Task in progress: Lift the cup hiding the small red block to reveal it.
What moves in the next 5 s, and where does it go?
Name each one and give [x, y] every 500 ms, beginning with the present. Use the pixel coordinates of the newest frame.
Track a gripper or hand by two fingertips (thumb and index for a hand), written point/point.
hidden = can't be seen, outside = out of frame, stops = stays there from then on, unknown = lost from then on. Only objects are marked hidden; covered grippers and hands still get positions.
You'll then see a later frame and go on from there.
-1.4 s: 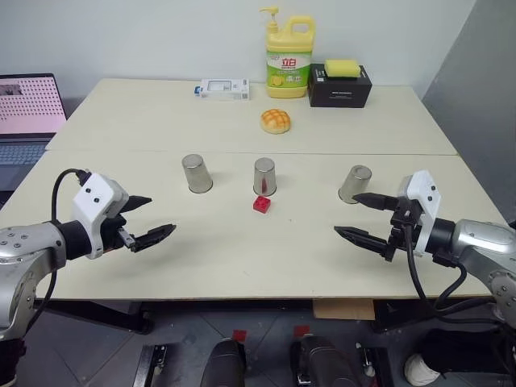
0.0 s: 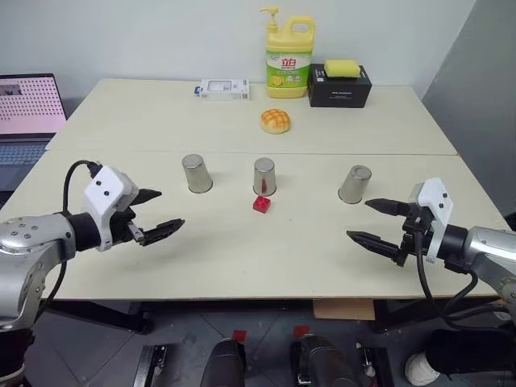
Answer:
steel cup: [264, 177] [263, 185] [262, 196] [227, 157] [184, 171] [186, 169] [185, 166] [184, 162] [167, 158] [144, 168] [139, 177]
steel cup: [197, 173] [197, 173] [197, 173] [213, 175] [262, 179] stops
small red block: [261, 205] hidden hidden hidden hidden hidden hidden hidden [190, 177] stops
left gripper: [162, 193]/[185, 221] [163, 192]/[186, 220] [164, 192]/[187, 219] [165, 191]/[188, 218] [164, 184]/[188, 208] [152, 163]/[180, 177] [159, 158]/[187, 169] [167, 154]/[194, 162] [156, 149]/[181, 154] [135, 160]/[160, 164] [121, 154]/[151, 161]
right gripper: [364, 202]/[346, 232] [366, 201]/[347, 230] [368, 199]/[348, 227] [367, 199]/[347, 227] [352, 198]/[334, 229] [319, 190]/[303, 224] [315, 190]/[300, 224] [311, 189]/[296, 224] stops
hand on the left: outside outside [274, 204]/[250, 199] outside [218, 161]/[193, 144] outside outside outside outside outside outside
hand on the right: outside outside [313, 85]/[326, 27] [212, 172]/[193, 164] [301, 171]/[282, 154] [497, 141]/[479, 142] outside outside outside outside outside

